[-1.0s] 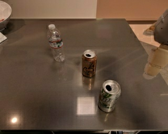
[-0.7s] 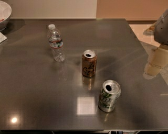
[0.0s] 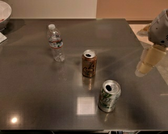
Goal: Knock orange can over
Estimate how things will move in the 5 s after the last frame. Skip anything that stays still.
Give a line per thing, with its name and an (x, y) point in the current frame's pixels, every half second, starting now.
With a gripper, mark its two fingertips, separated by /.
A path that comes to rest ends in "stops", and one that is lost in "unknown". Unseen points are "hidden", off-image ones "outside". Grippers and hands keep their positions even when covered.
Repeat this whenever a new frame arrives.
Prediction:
orange LaCroix can: (89, 64) (89, 64) (89, 64) (89, 64) (89, 64) (89, 64) (89, 64) (89, 64) (91, 62) (93, 59) (96, 57)
robot gripper: (139, 74)/(139, 33) (124, 71)/(126, 35) (110, 72)/(114, 39) (98, 73)/(104, 43) (92, 75)/(98, 45) (87, 76)/(94, 48) (84, 72)/(90, 51) (83, 66)/(88, 53) (85, 63)/(90, 52) (86, 60)/(92, 48) (88, 58)/(92, 47)

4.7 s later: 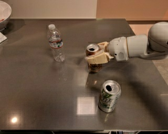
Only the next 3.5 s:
orange LaCroix can: (94, 58) (96, 56) (98, 55) (99, 54) (100, 53) (98, 54) (96, 56) (90, 60)
robot gripper: (87, 59)/(92, 47) (89, 58)/(92, 47) (91, 58)/(93, 46) (92, 58)/(93, 47) (94, 58)/(94, 47) (93, 60)/(92, 49) (92, 64)/(90, 52) (96, 71)/(85, 48)

